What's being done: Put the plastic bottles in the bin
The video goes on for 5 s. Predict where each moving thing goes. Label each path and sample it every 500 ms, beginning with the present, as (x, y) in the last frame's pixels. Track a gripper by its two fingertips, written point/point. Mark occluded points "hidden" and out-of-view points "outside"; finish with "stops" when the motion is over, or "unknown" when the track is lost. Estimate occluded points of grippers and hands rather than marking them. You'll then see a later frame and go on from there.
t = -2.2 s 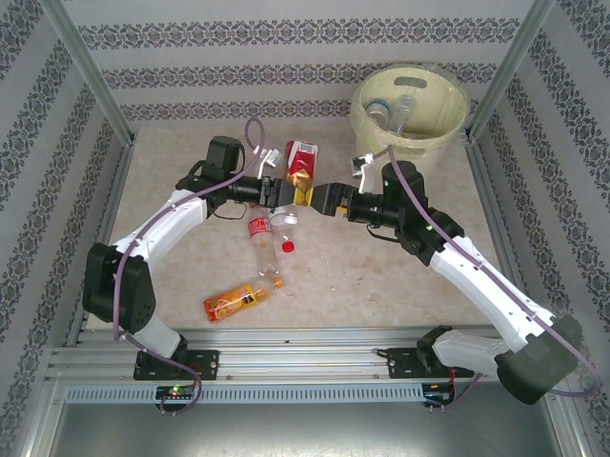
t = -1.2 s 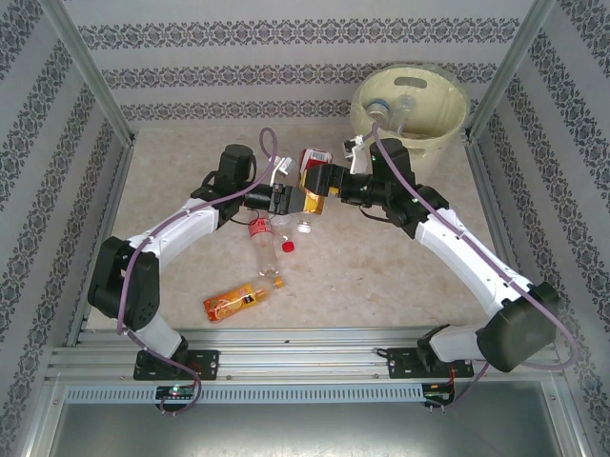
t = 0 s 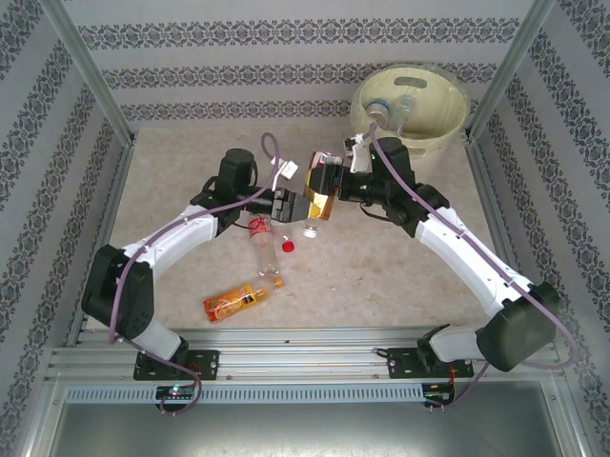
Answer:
red and gold label bottle with white cap: (320, 190) (369, 160) (429, 93) (422, 99) (414, 105) (415, 110) (425, 114) stops
robot's left gripper: (314, 208)/(320, 212) (301, 194)/(310, 207) (291, 181)/(304, 201) (286, 185)/(303, 205) (285, 187)/(303, 207) (285, 187)/(303, 207) (280, 182)/(301, 200) (266, 186)/(294, 195) (249, 212)/(275, 211) (249, 236)/(274, 233) (250, 257)/(274, 254)
robot's right gripper: (309, 177)/(326, 181) (358, 148)/(381, 151) (423, 78)/(453, 84) (417, 64)/(445, 67) (406, 89)/(433, 92) (399, 91)/(435, 96) (403, 94)/(442, 99) (392, 154)/(427, 160) (370, 223)/(398, 228) (365, 232)/(392, 238) (363, 230)/(390, 237)

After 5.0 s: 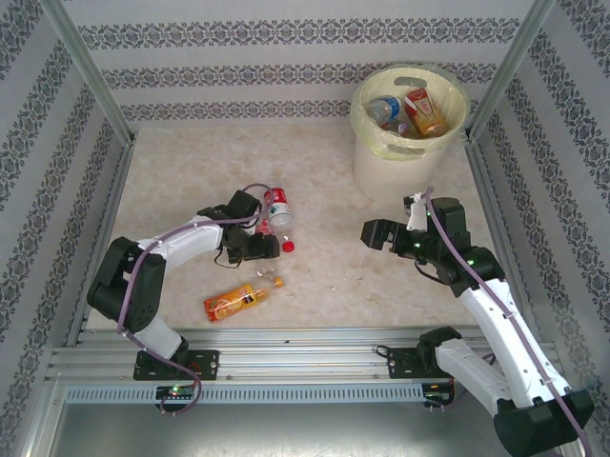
clear cola bottle with red cap: (264, 241) (264, 232) (263, 224) (292, 213) (315, 216) (325, 218) (335, 220) (367, 193) (407, 142) (426, 88) (427, 81)
robot's left gripper: (250, 258)/(274, 255) (256, 259)/(274, 256) (256, 245)/(271, 243) (286, 237)/(296, 239) (310, 240)/(317, 243) (320, 246)/(328, 251) (321, 240)/(334, 249) (322, 211)/(338, 227) (321, 188)/(336, 214) (318, 189)/(334, 221) (318, 194)/(334, 226)
robot's right gripper: (363, 230)/(390, 237) (362, 232)/(389, 239) (357, 230)/(381, 238) (332, 221)/(350, 229) (313, 214)/(331, 220) (315, 210)/(330, 216) (322, 210)/(335, 213) (353, 185)/(369, 186) (394, 134)/(418, 134) (418, 73)/(445, 73) (411, 67)/(437, 65)

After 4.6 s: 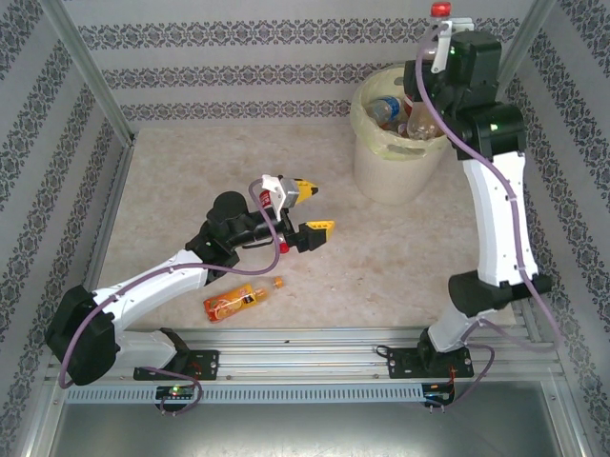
clear cola bottle with red cap: (429, 77) (426, 82) (421, 91) (407, 109) stops
robot's left gripper: (318, 190)/(334, 222) (318, 194)/(334, 226) (318, 195)/(334, 227) (318, 196)/(334, 228) (313, 191)/(332, 222) (283, 197)/(313, 212) (259, 220)/(293, 222) (258, 233)/(291, 231) (261, 236)/(292, 233) (267, 233)/(291, 228) (272, 234)/(288, 230)
robot's right gripper: (417, 67)/(444, 66) (413, 69)/(438, 67) (410, 78)/(439, 75) (402, 86)/(436, 82) (393, 103)/(432, 101) (370, 189)/(405, 190) (358, 226)/(386, 230) (358, 233)/(385, 239) stops

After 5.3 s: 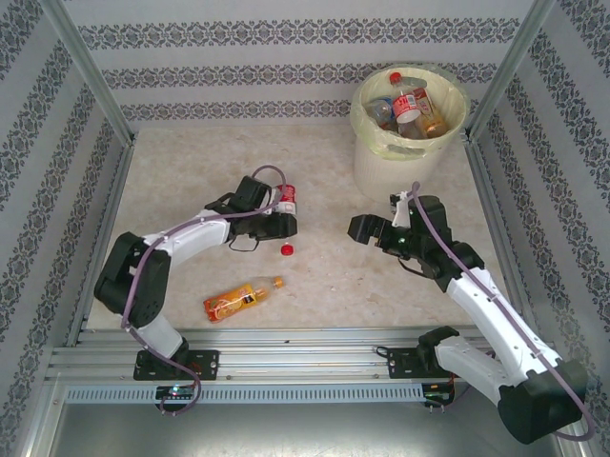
water bottle with red and white label: (287, 215) (317, 211) (332, 217) (334, 218) (352, 208) (393, 174) (418, 110) (412, 78) (403, 81) (399, 91) (393, 100)
robot's left gripper: (278, 232)/(294, 230) (307, 231)/(318, 235) (320, 236)/(329, 242) (322, 237)/(332, 245) (320, 218)/(336, 234) (317, 192)/(335, 213) (312, 191)/(331, 218) (310, 193)/(329, 221) stops
robot's right gripper: (349, 226)/(373, 236) (331, 215)/(350, 227) (325, 207)/(341, 217) (328, 207)/(339, 214) (342, 197)/(355, 202) (382, 174)/(403, 177) (412, 103)/(439, 103) (403, 67)/(430, 65) (396, 80)/(420, 77) (387, 92)/(413, 88) (380, 95)/(416, 90)

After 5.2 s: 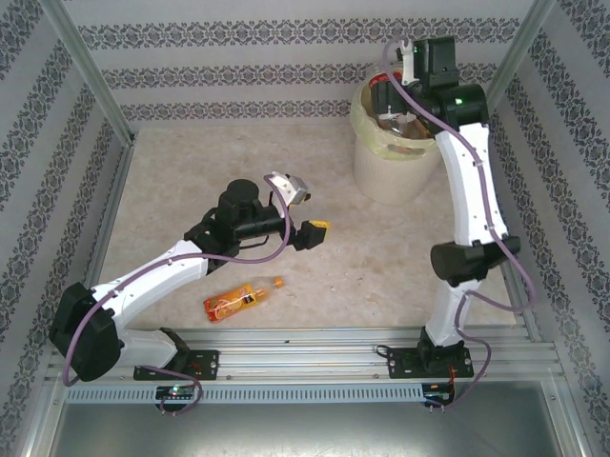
orange drink bottle: (240, 299) (240, 299) (240, 299) (240, 299) (240, 299) (241, 300) (245, 306) (264, 295) (281, 285) (280, 285) (285, 280)
robot's left gripper: (311, 197)/(330, 225) (295, 204)/(317, 232) (252, 244)/(281, 263) (238, 265)/(269, 281) (230, 283)/(263, 294) (228, 291)/(260, 303) (232, 303)/(259, 312) (250, 299)/(269, 305) (272, 282)/(295, 287) (263, 293)/(286, 300) (269, 296)/(285, 300)
robot's right gripper: (381, 95)/(419, 91) (373, 159)/(412, 157) (368, 212)/(398, 212) (359, 213)/(386, 214) (362, 226)/(386, 226) (358, 228)/(383, 230) (357, 230)/(382, 232) (357, 233)/(382, 237) (359, 235)/(383, 240) stops

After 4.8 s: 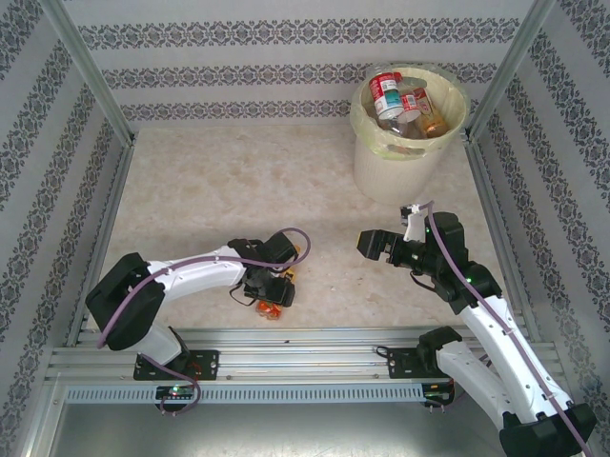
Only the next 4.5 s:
orange drink bottle: (279, 285) (294, 274) (327, 254) (339, 258) (352, 255) (364, 246) (392, 212) (423, 171) (435, 130) (435, 96)
robot's left gripper: (265, 295)/(286, 301) (282, 289)/(298, 293) (319, 271)/(332, 274) (334, 276)/(346, 280) (336, 276)/(349, 282) (344, 256)/(362, 272) (356, 228)/(372, 255) (337, 204)/(354, 233) stops
robot's right gripper: (358, 238)/(382, 243) (356, 239)/(378, 247) (346, 236)/(362, 248) (339, 237)/(355, 248) (342, 240)/(354, 247) (357, 228)/(370, 233) (386, 201)/(405, 203) (415, 152)/(442, 154) (439, 100)/(470, 101) (431, 76)/(459, 75)

